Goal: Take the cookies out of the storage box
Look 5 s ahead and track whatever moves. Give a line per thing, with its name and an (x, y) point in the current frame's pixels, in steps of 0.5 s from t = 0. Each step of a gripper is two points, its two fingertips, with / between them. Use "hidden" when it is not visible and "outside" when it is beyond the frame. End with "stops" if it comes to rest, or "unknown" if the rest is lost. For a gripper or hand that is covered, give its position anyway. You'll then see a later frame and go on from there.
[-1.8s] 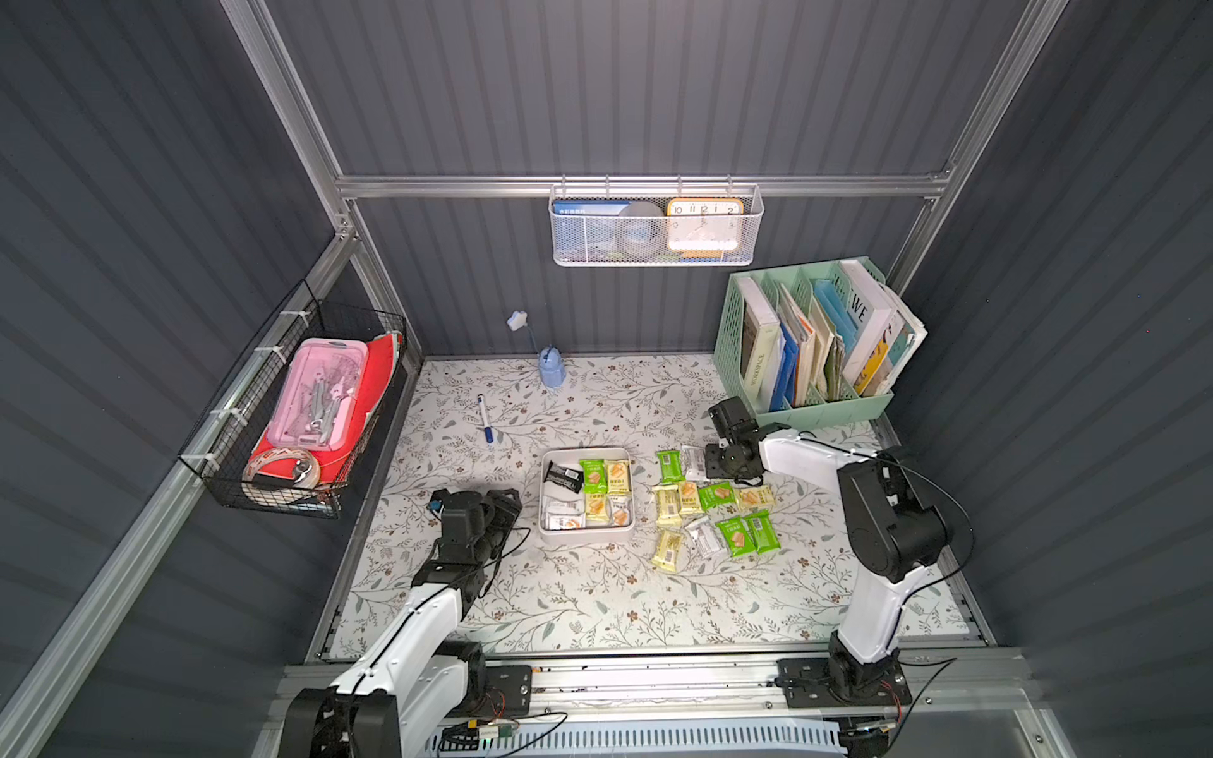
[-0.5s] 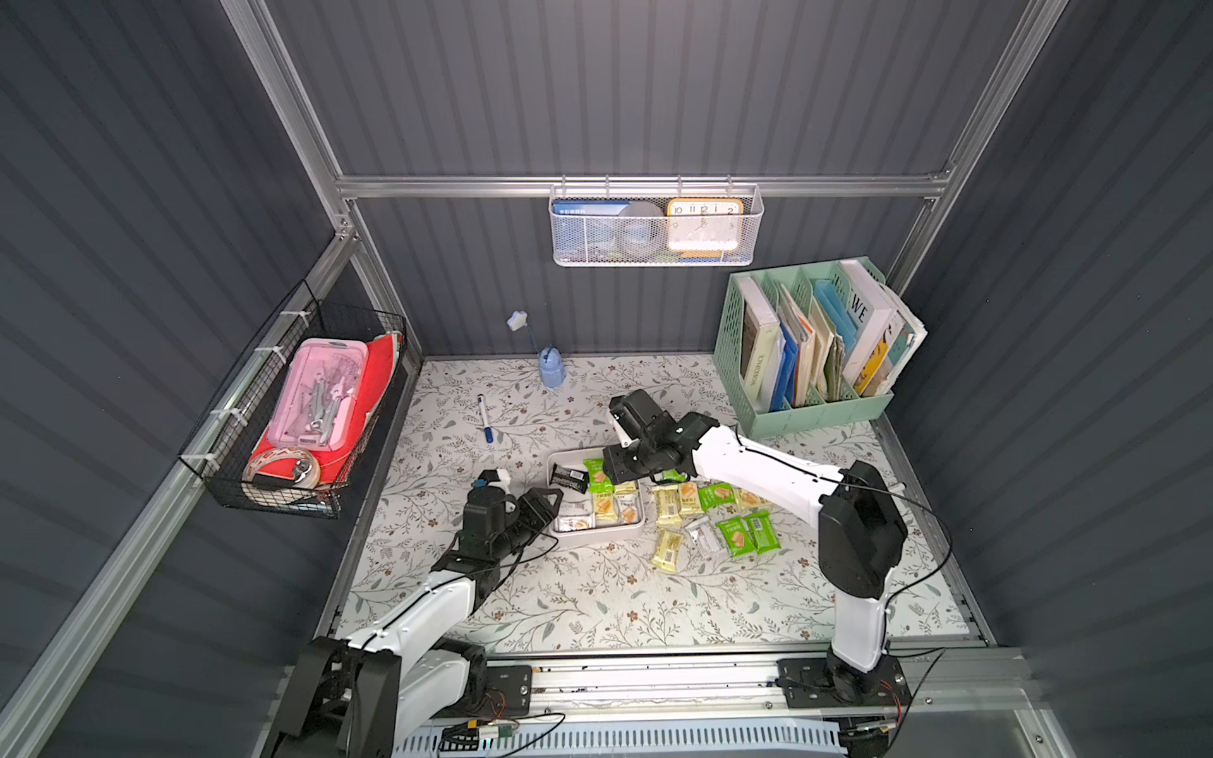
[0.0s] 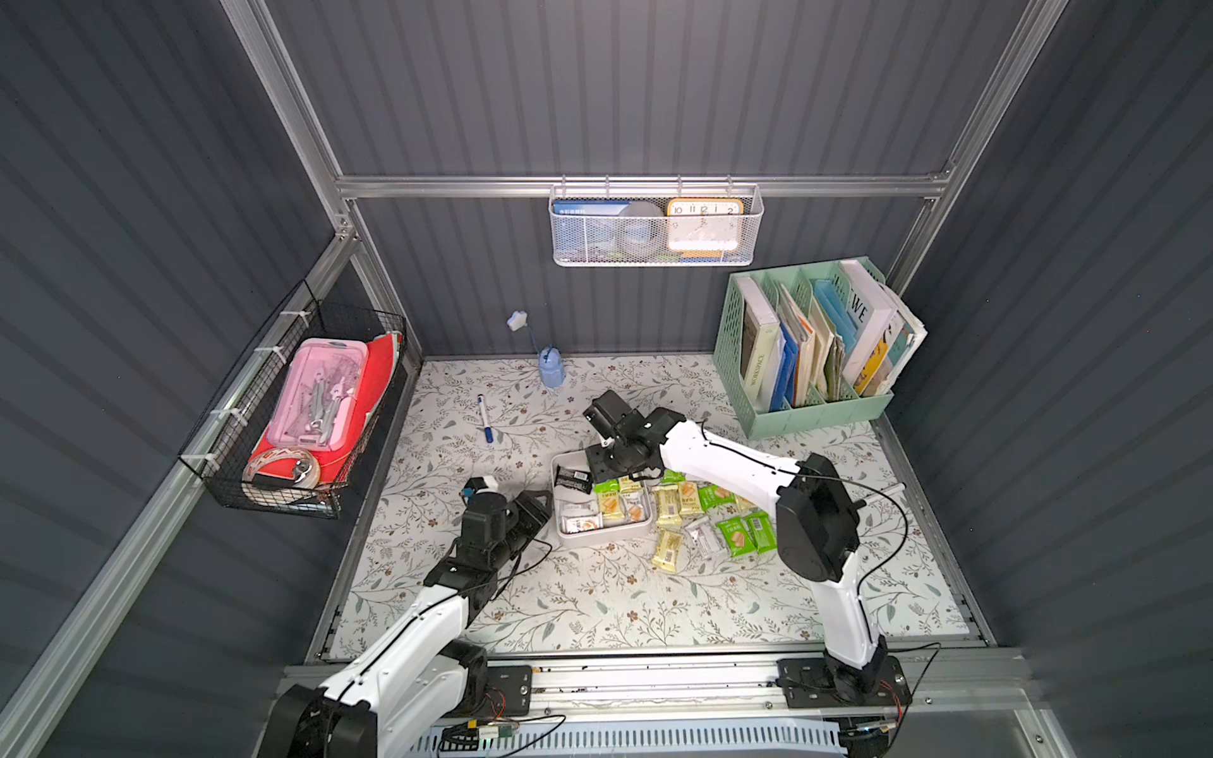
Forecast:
green cookie packet: (605, 478) (605, 478) (605, 478) (605, 478) (605, 478) (607, 476) (614, 470) hidden (743, 470) stops
right gripper: (595, 476)/(614, 478) (593, 479)/(612, 479) (595, 480)/(611, 479) (597, 481)/(610, 479) (599, 480)/(609, 479) (601, 475)/(610, 475) (643, 471)/(652, 471) (719, 476)/(729, 476) (737, 468)/(748, 468) (719, 468)/(739, 468) (649, 477)/(665, 481)

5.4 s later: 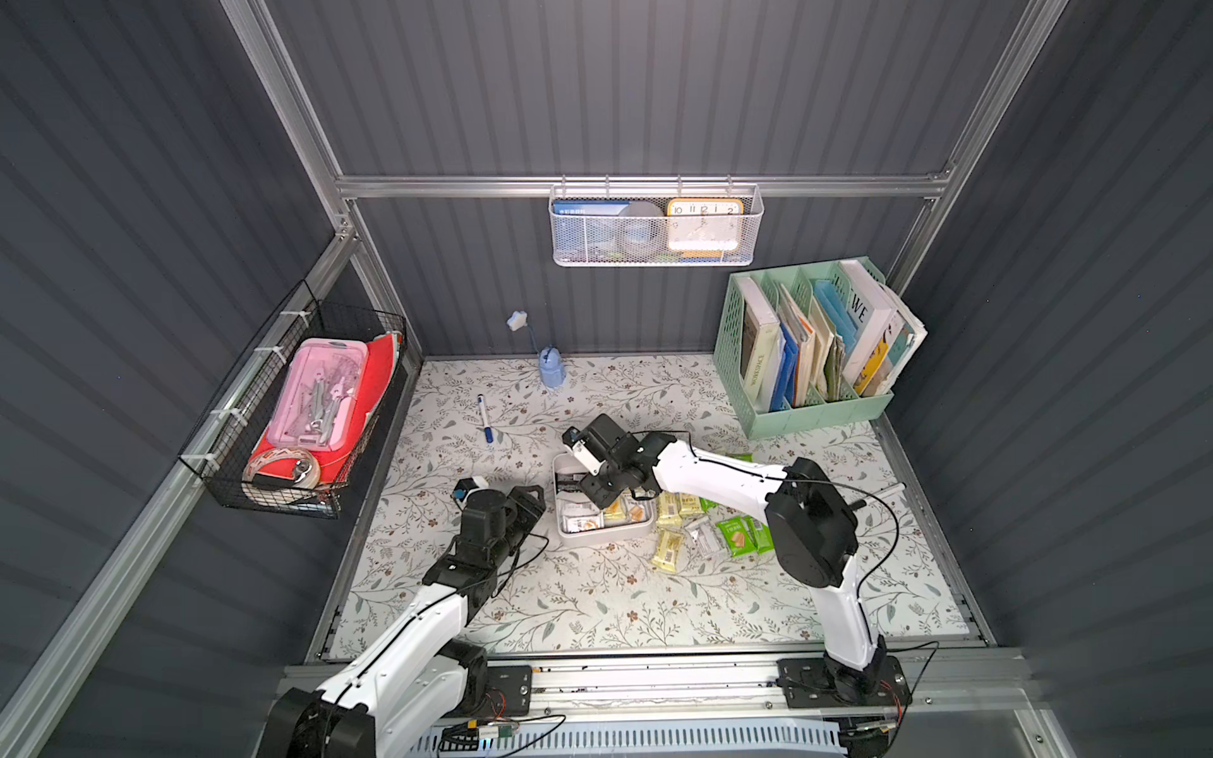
black cookie packet: (574, 481) (574, 482) (574, 483) (576, 481) (588, 477) (671, 519) (699, 565) stops
left gripper: (544, 506)/(540, 489) (528, 516)/(524, 501) (527, 519)/(521, 504) (527, 518)/(521, 503) (527, 513)/(521, 498) (554, 486)/(551, 467) (615, 492)/(603, 478) (625, 489)/(610, 478) stops
right gripper: (589, 495)/(601, 504) (573, 487)/(584, 501) (571, 486)/(578, 496) (574, 485)/(578, 492) (586, 480)/(590, 488) (671, 520)/(677, 530) (697, 563)/(701, 572) (692, 561)/(696, 574) (707, 548)/(713, 567) stops

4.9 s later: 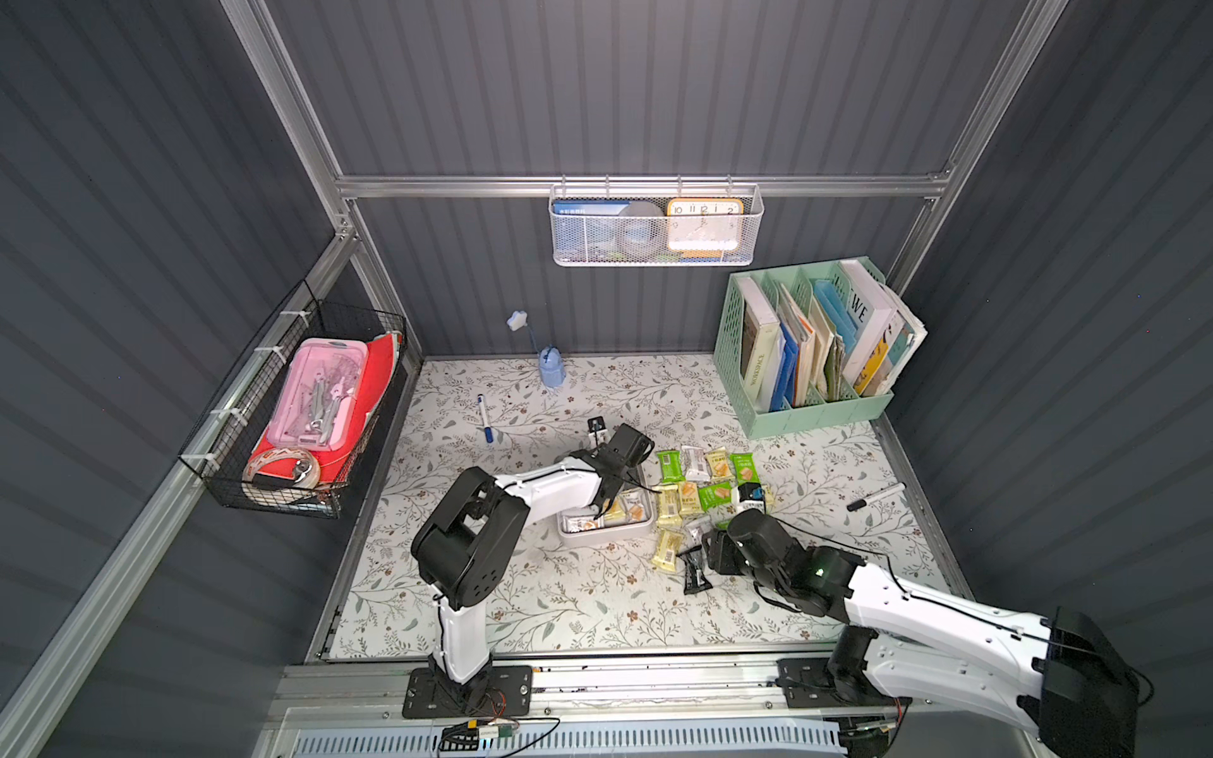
left gripper: (624, 489)/(608, 485) (620, 489)/(612, 485) (620, 489)/(612, 485) (620, 481)/(612, 477) (633, 511)/(625, 508) (652, 557)/(644, 553) (654, 584)/(643, 582) (644, 573)/(626, 569) (584, 519)/(572, 505) (559, 502)/(550, 486) (550, 497)/(542, 480)
right gripper: (707, 548)/(713, 567) (707, 548)/(713, 567) (707, 548)/(713, 567) (707, 548)/(713, 567) (708, 547)/(714, 566) (712, 544)/(719, 564) (715, 542)/(722, 562) (702, 532)/(710, 553) (637, 495)/(647, 511) (615, 482)/(632, 485) (609, 478)/(629, 472)

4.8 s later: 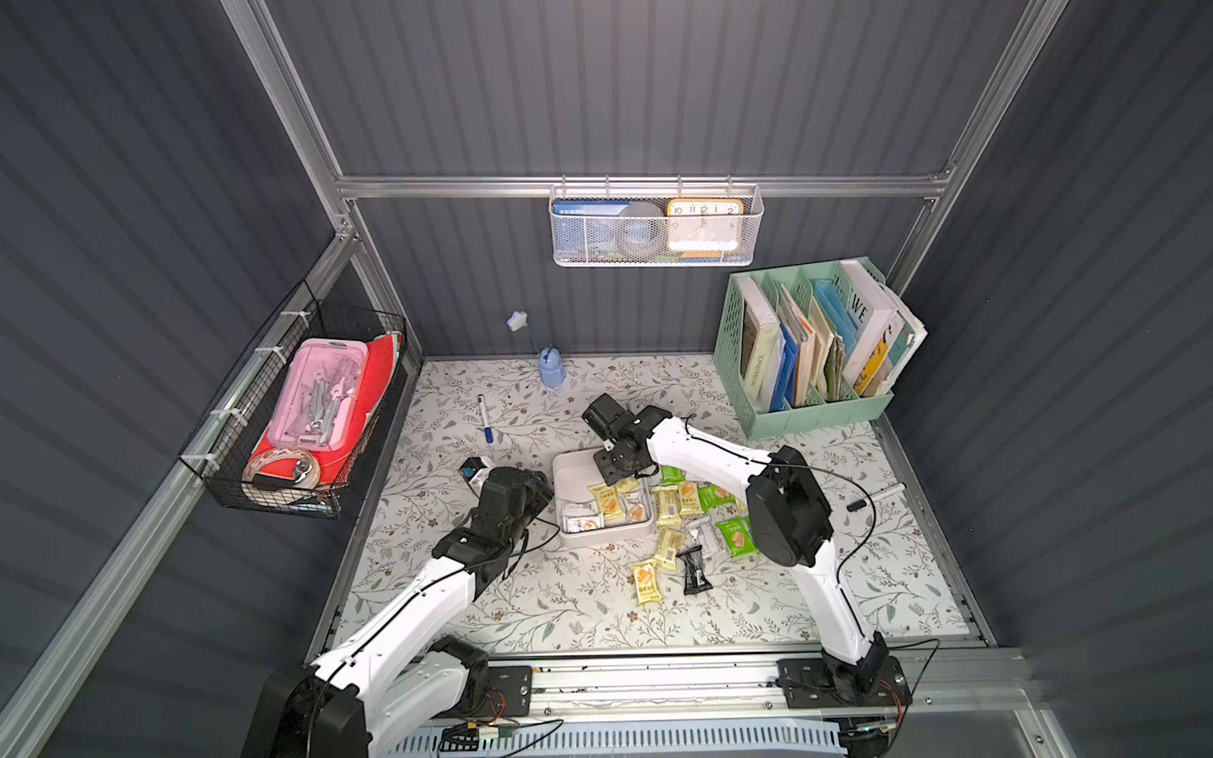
pale yellow cookie packet: (622, 476) (622, 476) (622, 476) (624, 476) (655, 497) (706, 552) (726, 581) stops
left gripper: (550, 498)/(542, 481) (550, 496)/(542, 479) (549, 495)/(541, 478) (548, 495)/(540, 478) (552, 492)/(544, 475) (569, 491)/(561, 475) (590, 493)/(579, 479) (605, 494)/(590, 483) (620, 496)/(601, 489) stops
right gripper: (608, 478)/(629, 472) (610, 479)/(629, 472) (612, 478)/(628, 472) (616, 476)/(625, 472) (647, 492)/(657, 490) (699, 546)/(709, 544) (716, 572)/(733, 571) (719, 562)/(736, 568) (728, 542)/(737, 561) stops

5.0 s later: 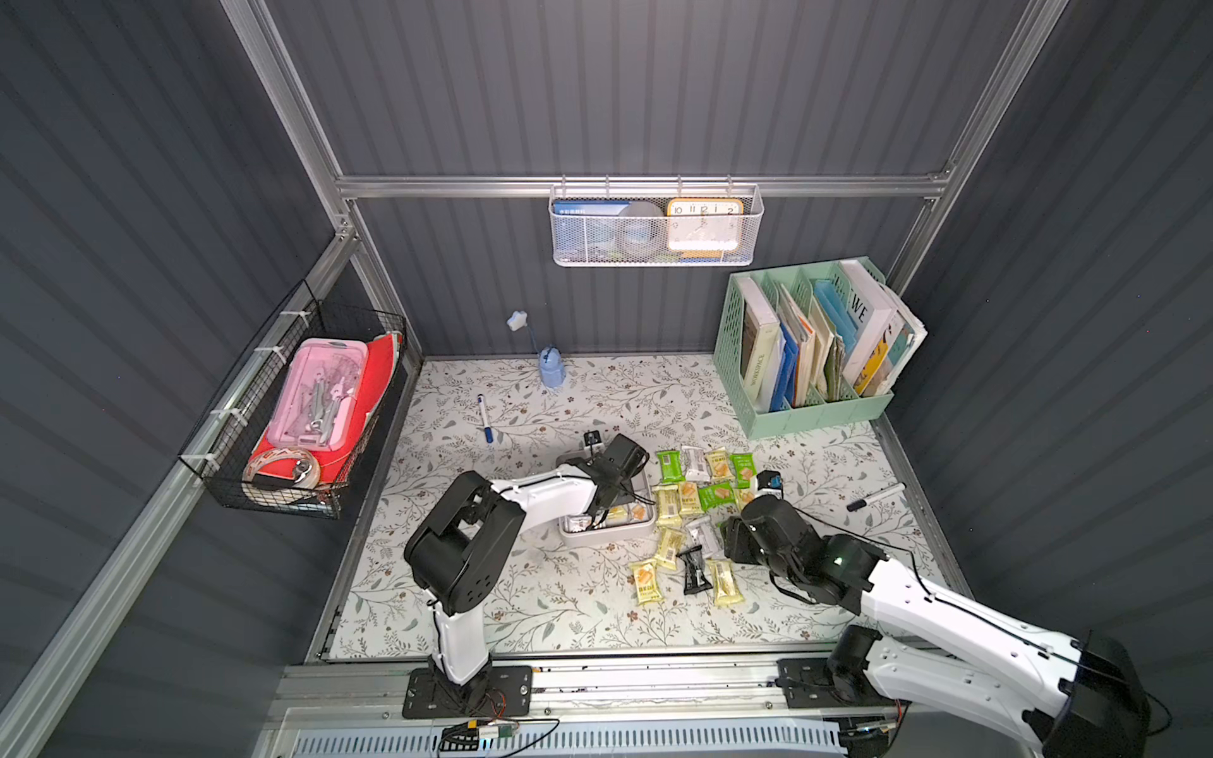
yellow cookie packet: (610, 500) (610, 497) (609, 494) hidden hidden hidden hidden (620, 580) stops
left gripper: (618, 498)/(605, 495) (616, 495)/(605, 492) (615, 492)/(606, 488) (614, 487)/(606, 483) (623, 529)/(616, 525) (628, 574)/(620, 570) (625, 581)/(614, 577) (625, 563)/(607, 558) (589, 499)/(575, 487) (540, 483)/(531, 468) (523, 491)/(512, 474)
right gripper: (726, 540)/(735, 559) (727, 539)/(736, 558) (727, 539)/(737, 557) (728, 538)/(737, 557) (727, 538)/(736, 557) (726, 538)/(735, 557) (725, 537)/(734, 556) (708, 526)/(718, 545) (648, 494)/(661, 510) (593, 500)/(610, 512) (582, 508)/(599, 518)

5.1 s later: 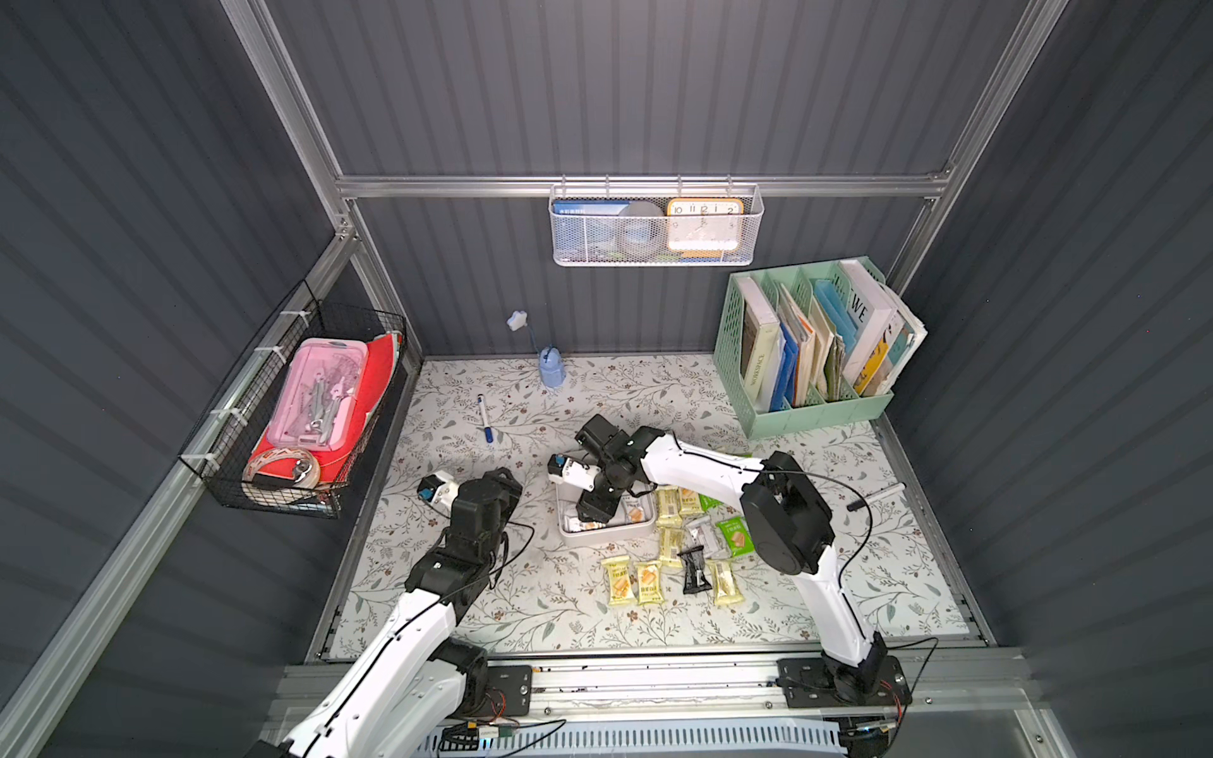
white cookie packet: (580, 506) (580, 506) (580, 506) (580, 506) (580, 504) (587, 532) (584, 564) (580, 584) stops
left gripper: (519, 493)/(508, 476) (514, 502)/(503, 485) (513, 506)/(502, 489) (514, 506)/(502, 489) (514, 506)/(502, 489) (511, 505)/(499, 487) (506, 508)/(493, 491) (502, 514)/(489, 496) (517, 493)/(506, 474) (555, 487)/(548, 468) (606, 481)/(591, 470)
right gripper: (580, 510)/(597, 519) (579, 499)/(594, 508) (578, 496)/(592, 504) (579, 498)/(589, 504) (580, 496)/(588, 502) (587, 526)/(595, 532) (582, 562)/(590, 568) (572, 587)/(588, 599) (586, 561)/(605, 578) (663, 515)/(677, 531) (686, 498)/(703, 510)

